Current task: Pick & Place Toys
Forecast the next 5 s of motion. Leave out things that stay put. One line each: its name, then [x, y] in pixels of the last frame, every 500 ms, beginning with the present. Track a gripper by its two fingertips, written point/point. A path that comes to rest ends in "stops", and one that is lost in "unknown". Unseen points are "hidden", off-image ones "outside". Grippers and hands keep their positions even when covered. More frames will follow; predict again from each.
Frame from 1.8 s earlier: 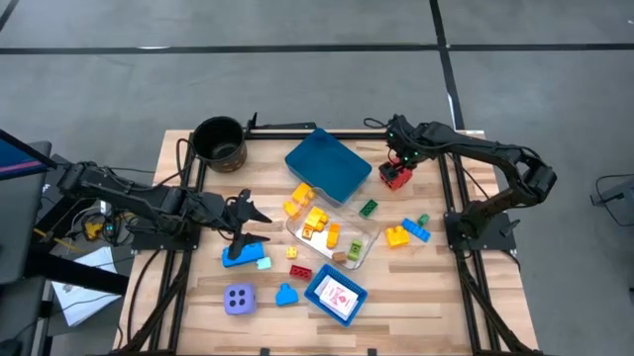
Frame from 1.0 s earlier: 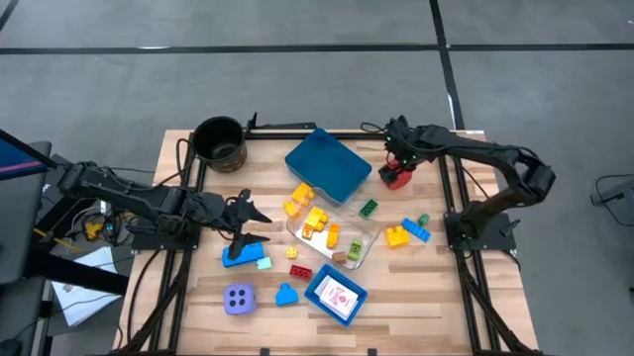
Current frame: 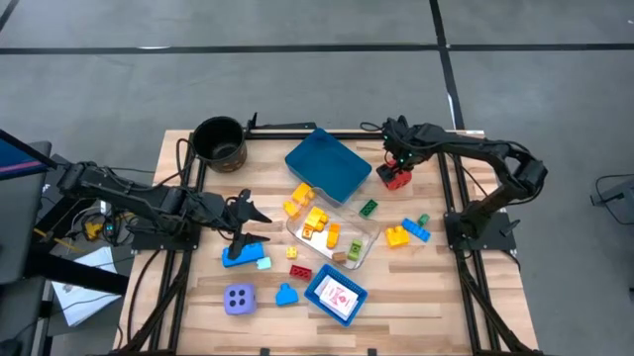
red die: [396, 174] [393, 175] [391, 175] [383, 174] [353, 164] [330, 156] [324, 153] [320, 152] [317, 154] stops
robot's right gripper: [387, 177]/[405, 166] [386, 179]/[404, 167] [387, 180]/[401, 171] [381, 173]/[394, 163] [347, 164]/[359, 153] [326, 157]/[337, 145] [320, 155]/[330, 143] [319, 155]/[329, 142] [311, 162]/[322, 145] [317, 157]/[330, 141] [331, 163]/[345, 147]

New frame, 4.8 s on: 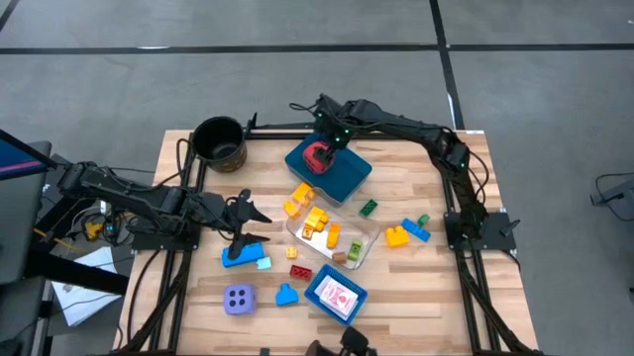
robot's right gripper: [321, 159]/[335, 143] [344, 172]/[358, 155] [361, 178]/[372, 156] [369, 173]/[383, 150] [384, 207]/[393, 186] [387, 212]/[395, 190] [386, 207]/[389, 184] [385, 213]/[382, 190] [380, 215]/[371, 194] [377, 222]/[368, 201] [387, 227]/[379, 206]

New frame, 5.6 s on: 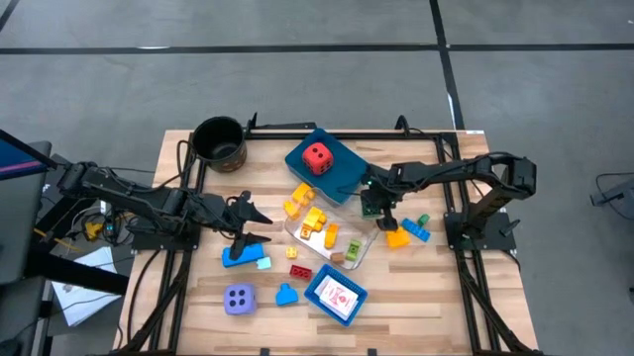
dark green brick: [369, 208] [369, 208] [369, 208] [370, 207] [371, 201] [373, 195] [370, 194] [351, 213] [336, 227] [339, 223] [340, 223]
robot's right gripper: [374, 227]/[371, 206] [374, 224]/[371, 203] [375, 221]/[372, 203] [378, 216]/[377, 209] [387, 213]/[387, 205] [390, 193]/[392, 186] [370, 203]/[373, 197] [349, 229]/[352, 221] [337, 236]/[340, 228] [342, 230]/[345, 222] [342, 230]/[346, 220]

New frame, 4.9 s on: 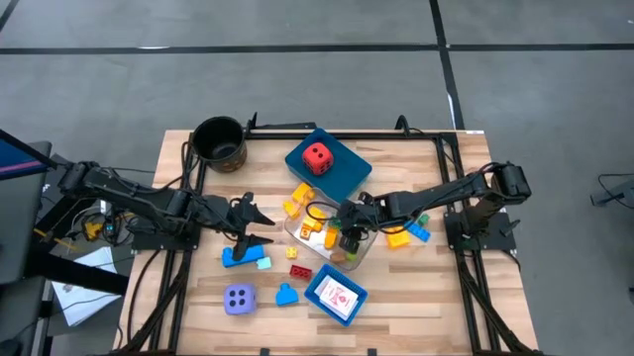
robot's right gripper: [342, 230]/[346, 220] [340, 233]/[344, 224] [371, 249]/[374, 241] [406, 230]/[417, 220] [414, 223]/[430, 210] [420, 224]/[434, 211] [421, 226]/[434, 213] [420, 225]/[430, 215] [420, 223]/[425, 217] [415, 224]/[420, 219] [419, 214]/[425, 208]

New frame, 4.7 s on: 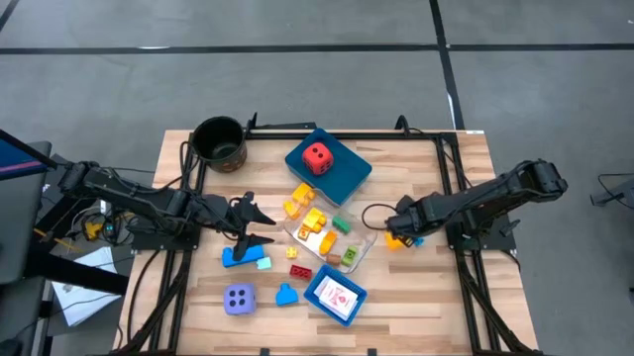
small green block: hidden hidden [379, 214] [359, 208] [339, 220] [333, 227] [337, 231] hidden hidden [340, 233] [340, 233]
robot's right gripper: [415, 221]/[421, 215] [409, 213]/[415, 207] [371, 220]/[375, 212] [355, 212]/[357, 203] [335, 224]/[336, 215] [337, 233]/[338, 225] [344, 240]/[345, 232] [344, 238]/[345, 230] [341, 239]/[343, 228] [340, 239]/[341, 227] [355, 219]/[360, 207]

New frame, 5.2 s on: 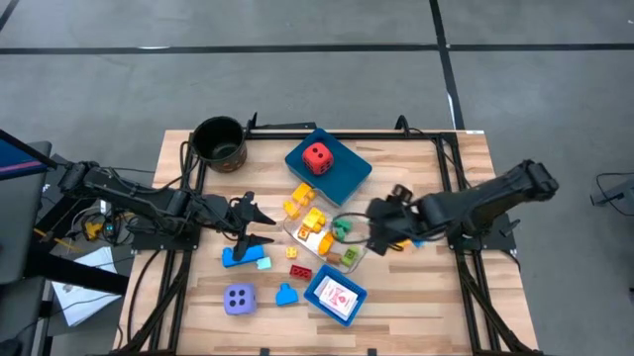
long blue brick: [411, 233] [411, 233] [411, 233] hidden [411, 232] [411, 231] [412, 228] [412, 225] [405, 214] [382, 212] [354, 234]
robot's right gripper: [369, 222]/[376, 207] [395, 231]/[404, 217] [405, 233]/[414, 220] [413, 236]/[424, 225] [415, 247]/[426, 235] [415, 246]/[426, 235] [418, 242]/[423, 237] [419, 239]/[424, 234] [416, 226]/[421, 220] [389, 223]/[393, 216] [362, 243]/[364, 234]

